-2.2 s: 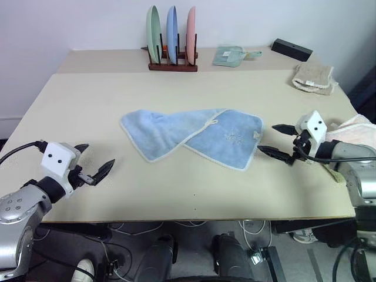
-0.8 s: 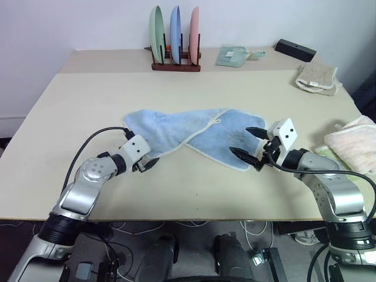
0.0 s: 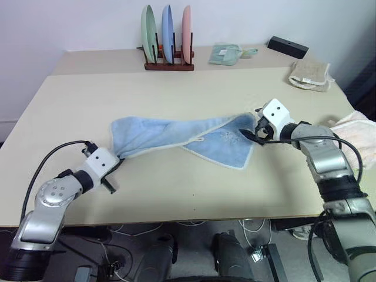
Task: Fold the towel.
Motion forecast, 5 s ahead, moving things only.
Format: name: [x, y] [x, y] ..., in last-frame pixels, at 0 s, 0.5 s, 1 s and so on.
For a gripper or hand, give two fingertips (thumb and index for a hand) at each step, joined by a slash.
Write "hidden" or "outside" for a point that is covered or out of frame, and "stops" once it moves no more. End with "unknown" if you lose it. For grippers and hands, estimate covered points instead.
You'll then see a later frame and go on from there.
light blue towel: [185, 137] [177, 141] [176, 127] [173, 72] [180, 105] [180, 145] [177, 143] [174, 141] [173, 141] [174, 140] [183, 140]
left gripper: [122, 157]/[124, 159] [112, 166]/[114, 167] [107, 144]/[109, 145] [86, 60]/[88, 63] [94, 123]/[96, 126] [99, 157]/[102, 160] [103, 142]/[105, 144] [95, 135]/[103, 138] [106, 130]/[123, 139] [158, 140]/[172, 153] [179, 147]/[191, 162]
right gripper: [255, 110]/[239, 130] [246, 117]/[237, 125] [242, 96]/[241, 99] [264, 36]/[263, 39] [262, 100]/[261, 103] [259, 137]/[259, 141] [244, 120]/[243, 123] [249, 107]/[245, 116] [262, 111]/[250, 122] [251, 138]/[240, 139] [250, 133]/[247, 133]

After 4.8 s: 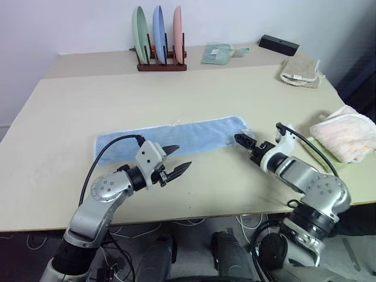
light blue towel: [173, 140] [198, 139] [218, 136] [207, 141] [197, 144] [196, 144] [195, 144] [195, 143] [196, 143] [179, 140] [177, 142]
left gripper: [179, 146]/[192, 162] [178, 147]/[190, 162] [179, 147]/[190, 162] [179, 148]/[191, 163] [178, 149]/[190, 164] [176, 147]/[189, 161] [159, 152]/[175, 161] [153, 148]/[165, 156] [146, 144]/[154, 150] [120, 132]/[126, 141] [153, 139]/[158, 144]
right gripper: [238, 136]/[234, 136] [268, 129]/[265, 127] [288, 117]/[286, 113] [251, 130]/[244, 136] [223, 136]/[211, 155] [227, 136]/[227, 139] [223, 134]/[218, 140] [217, 133]/[211, 147] [212, 132]/[205, 154] [209, 132]/[201, 160] [211, 133]/[203, 160]

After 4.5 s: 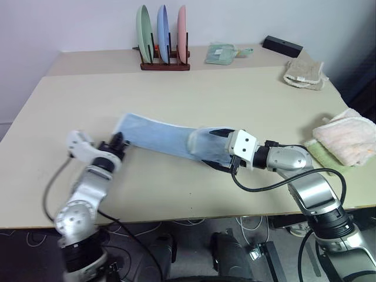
light blue towel: [179, 140] [177, 142] [175, 145] [175, 145] [174, 145] [173, 146] [173, 146] [169, 146] [244, 78] [271, 115] [271, 118]
left gripper: [120, 132]/[126, 141] [153, 139]/[158, 144] [186, 145]/[189, 147] [167, 134]/[175, 141] [144, 129]/[146, 131] [148, 131]/[150, 133] [117, 144]/[120, 146] [130, 155]/[133, 156] [145, 147]/[147, 149] [160, 146]/[163, 148] [164, 147]/[166, 149]
right gripper: [209, 132]/[201, 160] [211, 133]/[203, 160] [213, 134]/[204, 160] [209, 129]/[203, 146] [197, 127]/[195, 130] [193, 139]/[189, 144] [203, 137]/[186, 144] [184, 144]/[182, 142] [254, 79]/[253, 75] [281, 126]/[280, 123] [290, 126]/[286, 107]
human hand: outside outside [350, 78]/[353, 82] [352, 78]/[355, 82] [356, 63]/[359, 67] [365, 28]/[368, 33] outside outside outside outside outside

